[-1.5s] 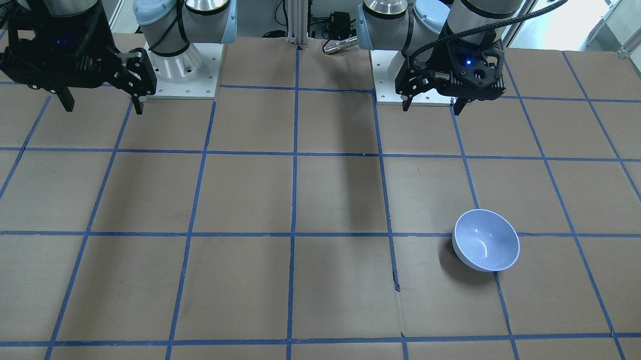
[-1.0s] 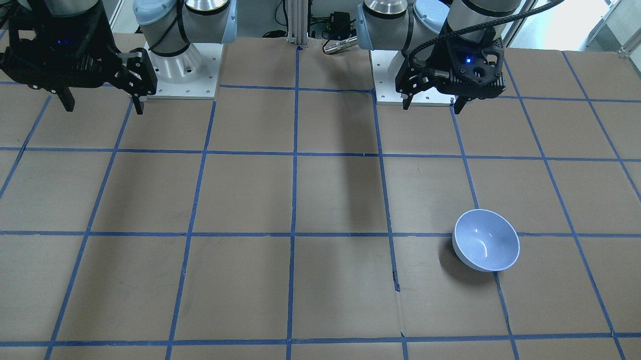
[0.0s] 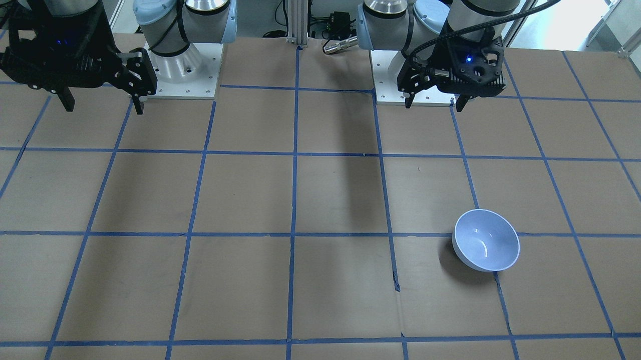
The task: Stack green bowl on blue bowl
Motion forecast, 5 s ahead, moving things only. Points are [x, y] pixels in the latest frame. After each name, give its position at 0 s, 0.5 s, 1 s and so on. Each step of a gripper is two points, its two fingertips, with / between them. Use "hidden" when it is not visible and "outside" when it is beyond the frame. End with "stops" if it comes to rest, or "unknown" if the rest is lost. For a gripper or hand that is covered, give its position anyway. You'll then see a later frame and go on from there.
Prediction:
robot's left gripper: [455, 110]/[409, 107] [461, 109]/[415, 106] [475, 117]/[428, 112] [541, 142]/[494, 129] [606, 169]/[560, 149] outside/[630, 164] outside outside outside outside outside

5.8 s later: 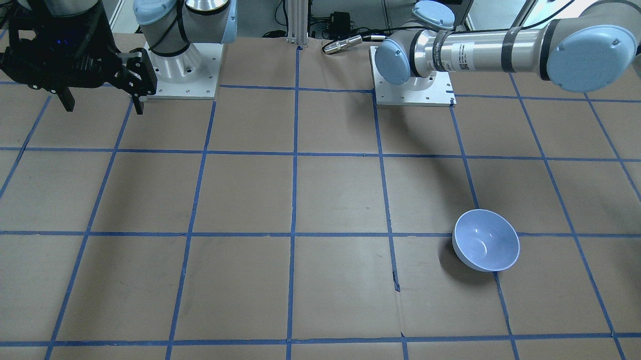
green bowl: hidden hidden hidden hidden hidden hidden hidden [640, 298] [603, 279] [559, 257] [537, 246]
robot's left gripper: outside outside outside outside outside outside outside outside [570, 261]/[568, 259] [512, 230]/[510, 229] [477, 218]/[474, 217]

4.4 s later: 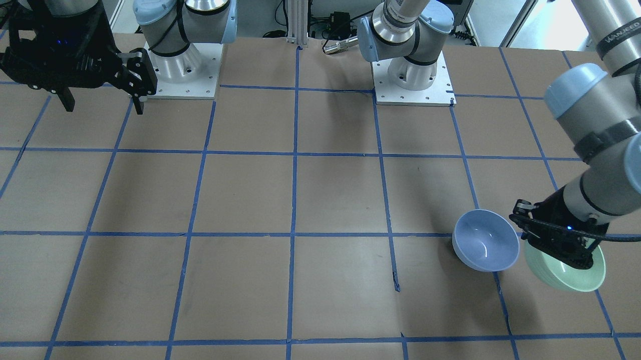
green bowl: [565, 260] [543, 249] [522, 238] [503, 235] [489, 242] stops
robot's left gripper: [526, 238]/[524, 237] [484, 216]/[481, 216] [472, 222]/[469, 221] [470, 222]/[468, 221] [473, 222]/[464, 219] [489, 221]/[449, 212] [466, 197]/[423, 191] [454, 158]/[406, 153] [453, 128]/[406, 123] [455, 127]/[408, 124] [450, 132]/[404, 130]

